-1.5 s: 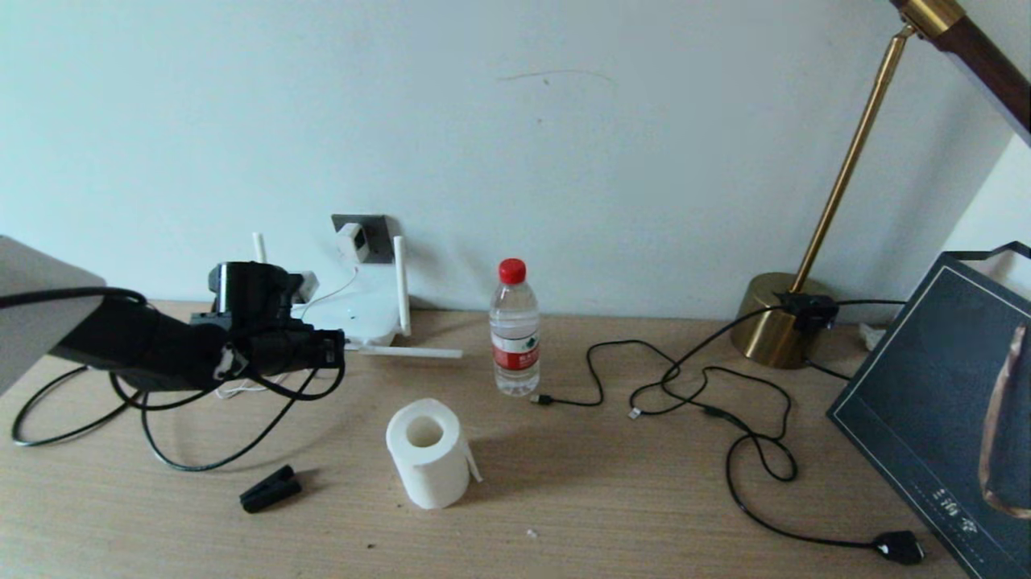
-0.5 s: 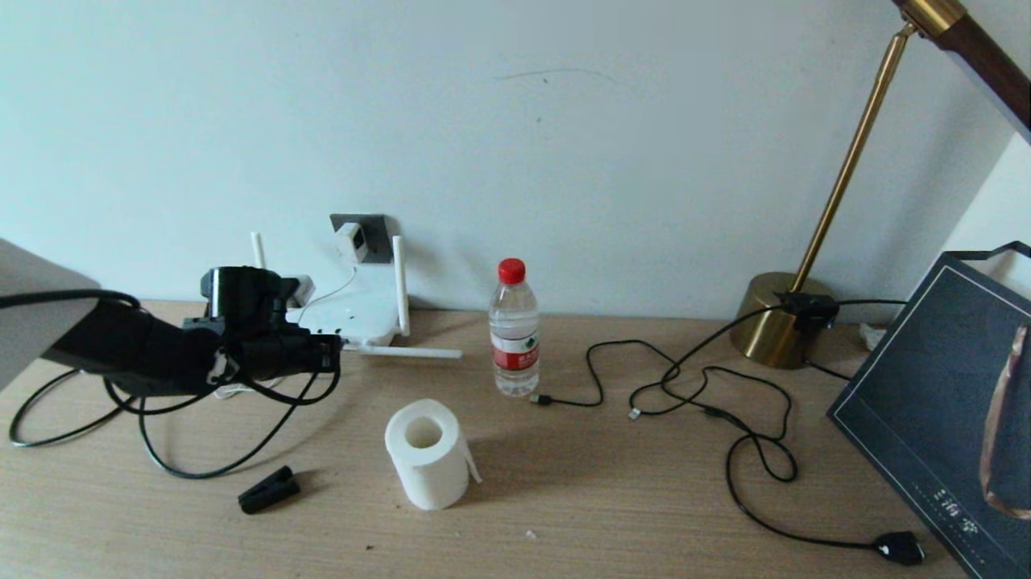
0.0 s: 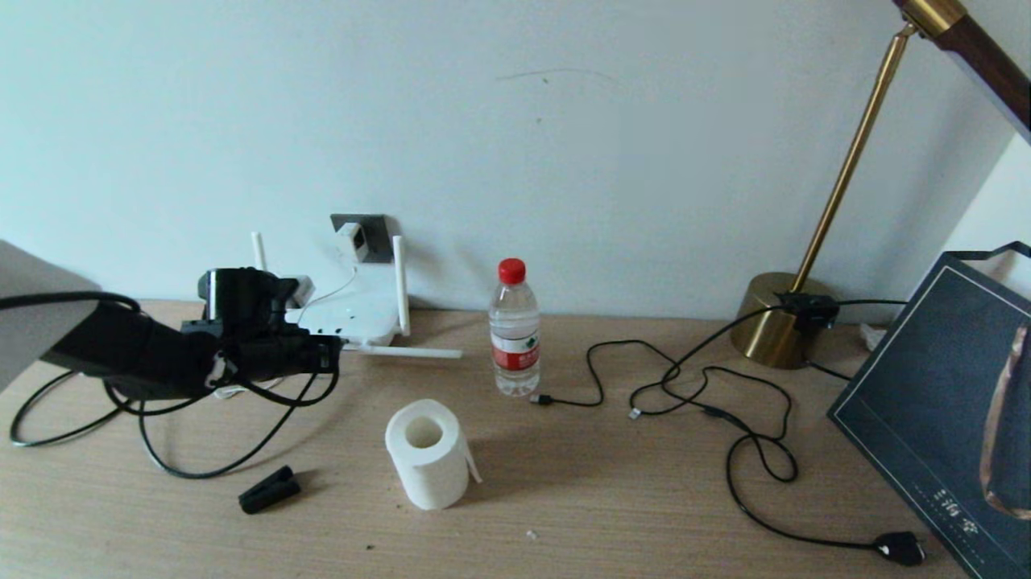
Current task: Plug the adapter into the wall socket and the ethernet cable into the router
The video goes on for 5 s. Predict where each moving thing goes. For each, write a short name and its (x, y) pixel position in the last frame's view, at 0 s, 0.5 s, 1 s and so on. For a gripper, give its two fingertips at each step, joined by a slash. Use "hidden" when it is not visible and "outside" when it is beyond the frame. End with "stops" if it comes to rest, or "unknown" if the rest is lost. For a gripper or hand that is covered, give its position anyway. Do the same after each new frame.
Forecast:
robot's left gripper: (327, 350)/(330, 350) (327, 352)/(330, 353) (326, 356)/(329, 356) (321, 360)/(324, 360) (307, 358)/(310, 359) (301, 357)/(304, 357) (306, 358)/(308, 358) (308, 355)/(310, 355) stops

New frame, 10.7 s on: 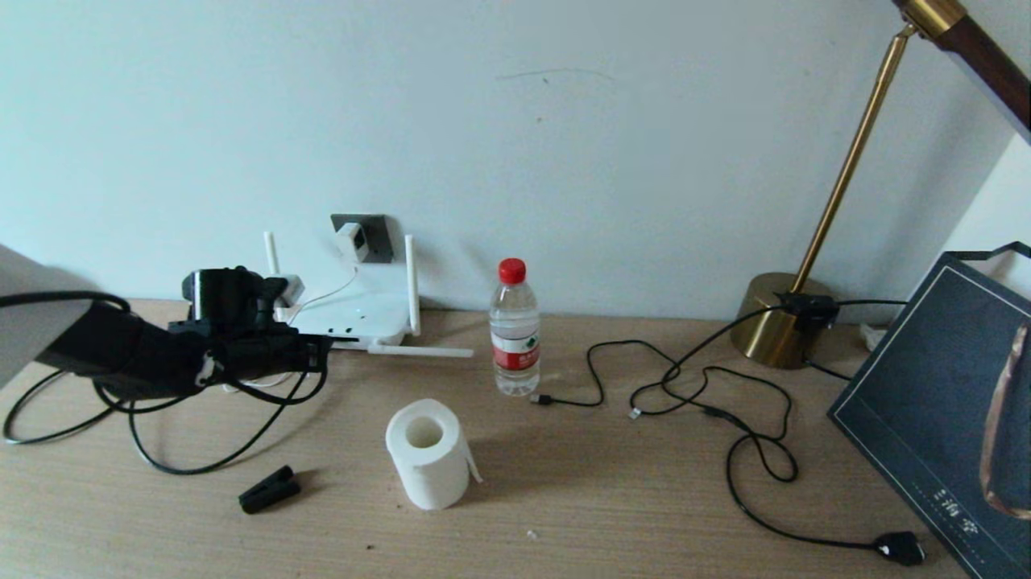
robot's left gripper: (321, 348)/(323, 348) (322, 348)/(325, 348) (322, 348)/(325, 349) (307, 348)/(343, 351) (299, 348)/(349, 353) (296, 353)/(353, 360) (290, 333)/(346, 342) (275, 336)/(278, 336) (110, 410)/(113, 411) outside outside

